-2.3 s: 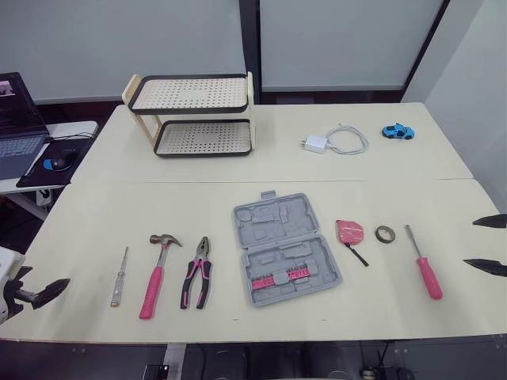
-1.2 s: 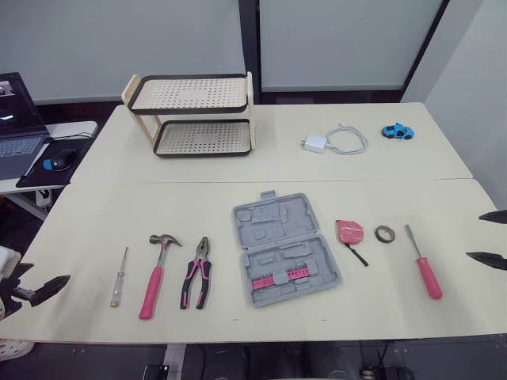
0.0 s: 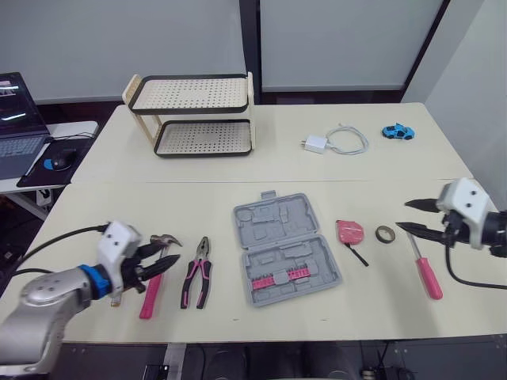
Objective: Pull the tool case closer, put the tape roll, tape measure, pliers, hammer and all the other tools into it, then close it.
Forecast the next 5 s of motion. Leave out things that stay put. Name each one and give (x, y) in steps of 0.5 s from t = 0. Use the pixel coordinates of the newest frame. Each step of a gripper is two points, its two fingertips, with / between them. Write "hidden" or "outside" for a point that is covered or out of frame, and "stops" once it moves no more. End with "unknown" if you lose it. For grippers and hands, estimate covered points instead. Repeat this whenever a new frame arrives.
grey tool case: (286, 249) (286, 249) (286, 249) (286, 250) (286, 251) (288, 262) (290, 275) (292, 285) (292, 290) (292, 295) (292, 299)
left gripper: (167, 244)/(181, 256) (204, 248)/(211, 254) (235, 251)/(236, 252) (240, 250)/(242, 251) (245, 249)/(247, 250) (247, 257)/(248, 258) (247, 267)/(249, 268) (251, 275)/(252, 276) (251, 279)/(252, 281) (251, 284)/(252, 285) (251, 288)/(252, 289)
right gripper: (404, 204)/(395, 223) (366, 218)/(361, 228) (334, 230)/(333, 232) (326, 232)/(325, 234) (318, 235)/(318, 236) (321, 248)/(320, 249) (326, 264)/(325, 265) (332, 275)/(331, 276) (331, 280)/(331, 282) (331, 285)/(331, 287) (332, 289)/(331, 291)

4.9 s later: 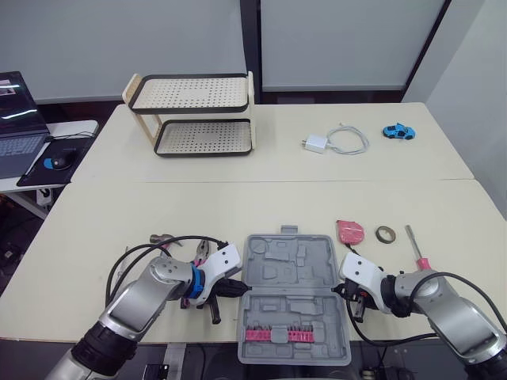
black tape roll: (385, 234) (385, 234) (385, 234) (385, 234) (385, 234) (385, 234) (385, 234) (385, 234) (385, 234) (385, 234) (338, 233)
left gripper: (251, 287)/(252, 289) (250, 289)/(251, 291) (242, 285)/(244, 287) (155, 234)/(158, 236) (51, 265)/(76, 266) (97, 254)/(125, 269) (182, 236)/(196, 271) (243, 232)/(249, 275) (256, 230)/(261, 274) (269, 229)/(274, 274) (239, 229)/(244, 272)
right gripper: (332, 289)/(331, 291) (332, 290)/(331, 291) (353, 284)/(352, 287) (425, 258)/(423, 260) (500, 267)/(489, 281) (479, 244)/(459, 274) (436, 228)/(421, 259) (390, 232)/(380, 253) (384, 232)/(377, 248) (379, 233)/(373, 243) (333, 234)/(330, 239)

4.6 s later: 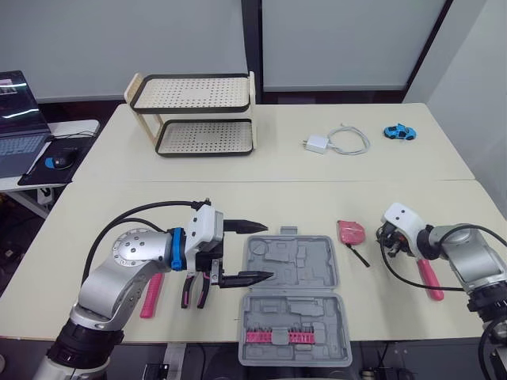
black tape roll: (385, 234) (326, 233) (275, 234) (254, 243) stops
left gripper: (269, 229)/(274, 274) (231, 229)/(237, 271) (202, 230)/(208, 270) (204, 233)/(211, 273) (205, 236)/(211, 278) (205, 239)/(210, 281) (205, 239)/(209, 281) (204, 238)/(208, 280) (204, 238)/(209, 280) (183, 225)/(194, 260) (98, 238)/(125, 255)
right gripper: (379, 234)/(377, 239) (321, 234)/(319, 240) (269, 237)/(267, 242) (250, 243)/(248, 249) (249, 244)/(247, 250) (247, 244)/(243, 251) (245, 240)/(239, 249) (248, 241)/(245, 247) (247, 242)/(244, 248) (258, 224)/(254, 232) (361, 224)/(354, 234)

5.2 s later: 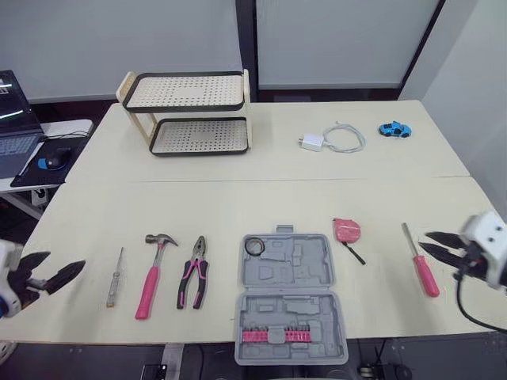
left gripper: (51, 253)/(86, 260) (44, 281)/(78, 289) (47, 275)/(78, 289) (49, 270)/(78, 290) (75, 260)/(99, 287) (184, 239)/(193, 279) (237, 244)/(236, 288) (240, 247)/(239, 293) (244, 250)/(242, 296) (248, 250)/(246, 296) (252, 249)/(250, 296)
right gripper: (425, 234)/(417, 242) (493, 268)/(481, 284) (491, 263)/(480, 288) (490, 257)/(479, 292) (472, 252)/(458, 291) (397, 250)/(374, 272) (360, 253)/(346, 260) (354, 252)/(346, 256) (350, 251)/(348, 254) (355, 254)/(353, 256) (360, 256)/(357, 258)

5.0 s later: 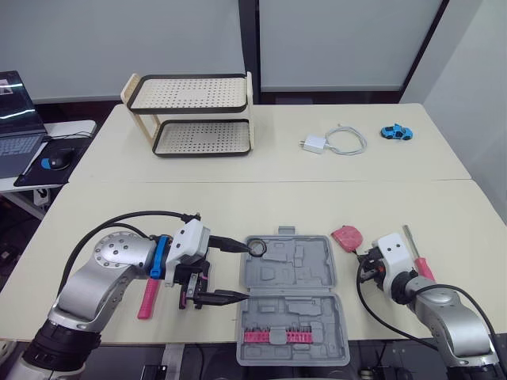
pink tape measure: (348, 239) (356, 251) (374, 287) (372, 302) (372, 310) stops
left gripper: (252, 249)/(250, 296) (258, 253)/(253, 302) (259, 264)/(253, 314) (259, 268)/(253, 318) (259, 269)/(253, 320) (260, 270)/(253, 321) (255, 272)/(249, 324) (261, 274)/(255, 329) (267, 272)/(261, 327) stops
right gripper: (360, 256)/(357, 258) (370, 269)/(368, 272) (375, 309)/(373, 311) (372, 325)/(370, 328) (371, 333)/(369, 335) (375, 332)/(367, 338) (393, 298)/(382, 333) (383, 289)/(385, 335) (375, 288)/(378, 330) (371, 288)/(375, 329) (367, 292)/(372, 326)

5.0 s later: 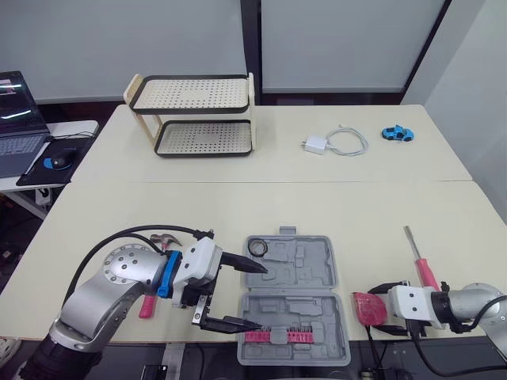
pink tape measure: (371, 310) (379, 292) (354, 261) (324, 253) (318, 253) stops
left gripper: (269, 272)/(262, 326) (265, 268)/(261, 321) (252, 250)/(251, 296) (244, 241)/(248, 282) (250, 241)/(253, 283) (251, 241)/(254, 284) (250, 242)/(254, 285) (250, 241)/(253, 283) (253, 237)/(255, 279) (250, 235)/(253, 276) (154, 196)/(177, 219)
right gripper: (367, 292)/(372, 326) (376, 278)/(378, 307) (354, 248)/(353, 274) (324, 241)/(323, 264) (318, 241)/(317, 264) (317, 237)/(316, 267) (312, 239)/(311, 260) (314, 237)/(311, 247) (314, 242)/(313, 252) (314, 243)/(313, 253) (361, 213)/(357, 222)

